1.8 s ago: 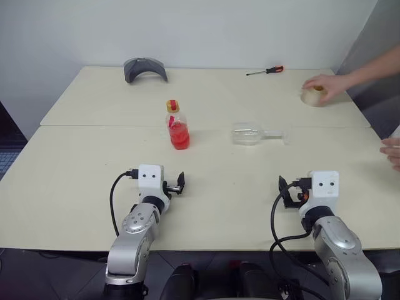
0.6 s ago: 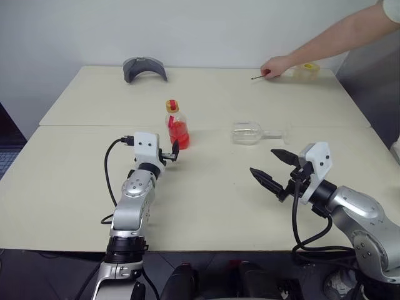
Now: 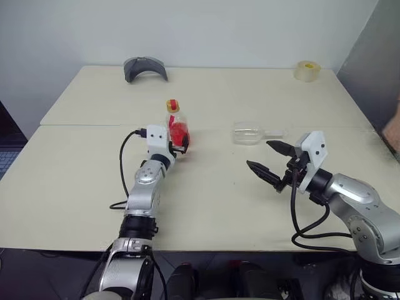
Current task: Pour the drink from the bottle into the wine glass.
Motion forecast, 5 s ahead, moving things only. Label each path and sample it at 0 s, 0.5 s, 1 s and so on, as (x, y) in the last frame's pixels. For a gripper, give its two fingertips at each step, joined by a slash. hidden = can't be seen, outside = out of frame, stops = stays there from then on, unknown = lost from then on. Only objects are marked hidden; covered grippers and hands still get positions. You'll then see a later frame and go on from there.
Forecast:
plastic bottle of red drink: (177, 127) (177, 127) (180, 127) (193, 124) (210, 127) (220, 128) (221, 128) (205, 131) (203, 134) (206, 131) (213, 125)
yellow bottle cap with red tape: (173, 106) (173, 106) (175, 106) (191, 102) (211, 103) (222, 103) (223, 102) (200, 100) (197, 102) (201, 101) (210, 96)
left gripper: (154, 133)/(187, 134) (162, 124)/(194, 126) (169, 119)/(194, 120) (188, 113)/(207, 119) (210, 115)/(227, 125) (222, 118)/(237, 129) (223, 118)/(238, 128) (215, 121)/(227, 132) (213, 123)/(225, 135) (213, 120)/(226, 131) (217, 114)/(232, 125)
right gripper: (246, 161)/(266, 142) (246, 163)/(264, 143) (246, 163)/(265, 143) (236, 140)/(256, 122) (221, 116)/(240, 101) (212, 107)/(228, 95) (213, 105)/(224, 96) (193, 100)/(198, 90) (199, 105)/(207, 89) (209, 102)/(224, 83) (201, 94)/(217, 79)

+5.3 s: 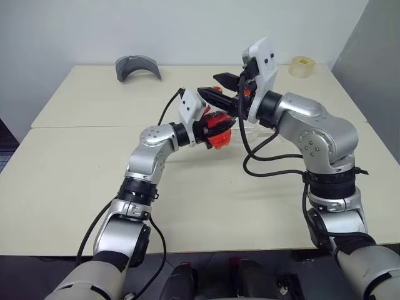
plastic bottle of red drink: (217, 122) (215, 126) (204, 147) (201, 144) (201, 126) (210, 120) (213, 121) (209, 119) (203, 117) (208, 115) (208, 115)
yellow bottle cap with red tape: (216, 93) (212, 100) (200, 121) (196, 116) (193, 97) (204, 91) (206, 92) (203, 90) (197, 89) (201, 86) (202, 86)
left gripper: (220, 111)/(236, 122) (219, 116)/(234, 126) (213, 137)/(225, 148) (208, 133)/(221, 144) (201, 113)/(218, 121) (210, 107)/(228, 115) (212, 107)/(230, 116) (208, 106)/(225, 115) (203, 105)/(220, 114) (207, 103)/(224, 112) (208, 103)/(225, 113)
right gripper: (197, 89)/(213, 76) (200, 92)/(207, 84) (190, 118)/(190, 104) (196, 121)/(197, 95) (206, 99)/(225, 78) (195, 85)/(219, 68) (186, 86)/(209, 69) (212, 90)/(235, 74) (233, 94)/(256, 77) (198, 93)/(219, 74) (199, 91)/(221, 73)

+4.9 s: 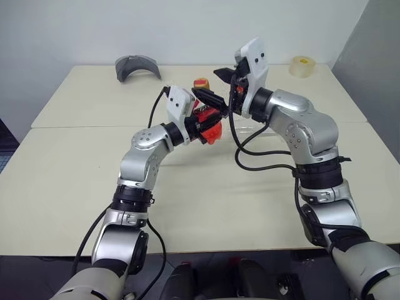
plastic bottle of red drink: (208, 115) (210, 116) (211, 117) (210, 118) (209, 118) (200, 127) (202, 162) (208, 155) (218, 143) (216, 149) (176, 139)
yellow bottle cap with red tape: (202, 86) (205, 87) (206, 88) (205, 89) (204, 88) (196, 99) (210, 106) (250, 104) (273, 167) (273, 171) (272, 171)
left gripper: (207, 103)/(224, 112) (210, 104)/(227, 113) (212, 105)/(229, 114) (211, 106)/(228, 115) (209, 106)/(226, 115) (204, 116)/(219, 126) (209, 153)/(222, 164) (214, 145)/(227, 156) (219, 132)/(236, 141) (216, 137)/(233, 147) (171, 127)/(190, 134)
right gripper: (191, 89)/(213, 71) (229, 98)/(251, 82) (221, 99)/(242, 82) (198, 92)/(216, 77) (196, 90)/(207, 81) (188, 103)/(197, 90) (204, 116)/(209, 96) (242, 110)/(253, 97) (266, 168)/(279, 162) (260, 176)/(290, 164) (237, 167)/(257, 144)

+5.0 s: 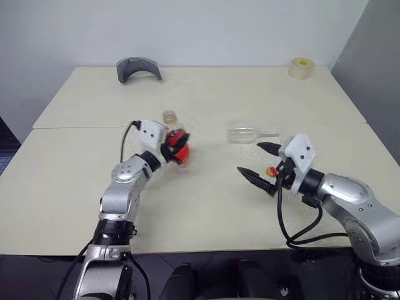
plastic bottle of red drink: (176, 139) (155, 133) (139, 128) (138, 128) (140, 128) (136, 129) (136, 129) (136, 129) (135, 129) (139, 128) (139, 128)
clear wine glass: (254, 133) (254, 133) (254, 133) (255, 133) (257, 133) (254, 133) (254, 133) (254, 133) (250, 132) (207, 102) (191, 123)
left gripper: (171, 127)/(190, 134) (148, 124)/(168, 126) (122, 122)/(156, 122) (121, 137)/(156, 138) (142, 151)/(174, 159) (198, 153)/(215, 173) (199, 151)/(216, 171) (200, 149)/(217, 169) (199, 155)/(216, 175) (168, 174)/(191, 183) (155, 185)/(182, 190)
right gripper: (237, 167)/(257, 144) (223, 155)/(242, 133) (212, 146)/(231, 123) (220, 148)/(239, 127) (244, 148)/(262, 125) (268, 143)/(279, 118) (264, 141)/(272, 119) (261, 139)/(266, 119) (258, 134)/(260, 121) (205, 119)/(211, 113) (187, 140)/(195, 136)

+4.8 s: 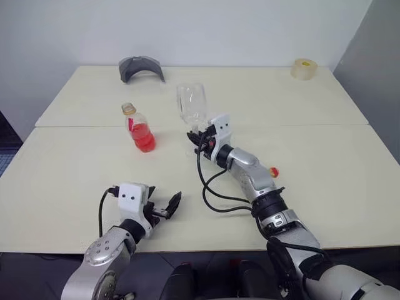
clear wine glass: (193, 116) (189, 134) (197, 129) (200, 124) (202, 126) (205, 130) (207, 130) (207, 128) stops
left gripper: (155, 186)/(181, 191) (156, 183)/(182, 189) (160, 180)/(186, 186) (161, 176)/(186, 183) (160, 174)/(185, 181) (160, 172)/(185, 178) (158, 169)/(183, 174) (144, 164)/(172, 166) (134, 150)/(165, 151) (125, 136)/(158, 136) (125, 127)/(159, 127)
right gripper: (187, 133)/(194, 129) (188, 149)/(197, 146) (196, 143)/(204, 138) (199, 138)/(207, 134) (200, 141)/(208, 137) (199, 150)/(212, 141) (211, 154)/(229, 141) (227, 157)/(246, 140) (223, 160)/(241, 140) (219, 162)/(236, 140) (217, 163)/(234, 140)

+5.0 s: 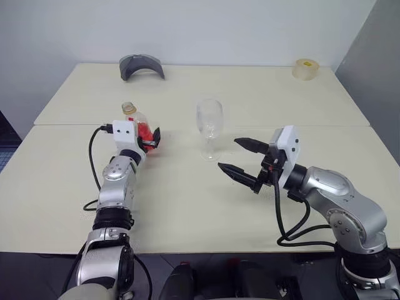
plastic bottle of red drink: (139, 127) (145, 125) (157, 113) (171, 101) (176, 93) (174, 90) (172, 88) (171, 86) (168, 83) (167, 79) (166, 77)
left gripper: (125, 127)/(159, 127) (134, 117)/(157, 117) (151, 103)/(171, 109) (169, 89)/(186, 100) (176, 81)/(189, 95) (174, 78)/(185, 95) (175, 75)/(182, 94) (175, 73)/(179, 92) (176, 71)/(175, 90) (177, 68)/(173, 87) (177, 67)/(171, 86)
right gripper: (217, 163)/(234, 140) (218, 159)/(235, 136) (222, 143)/(241, 123) (219, 130)/(240, 112) (213, 119)/(233, 103) (208, 111)/(229, 96) (207, 107)/(228, 90) (205, 103)/(227, 84) (205, 105)/(227, 87) stops

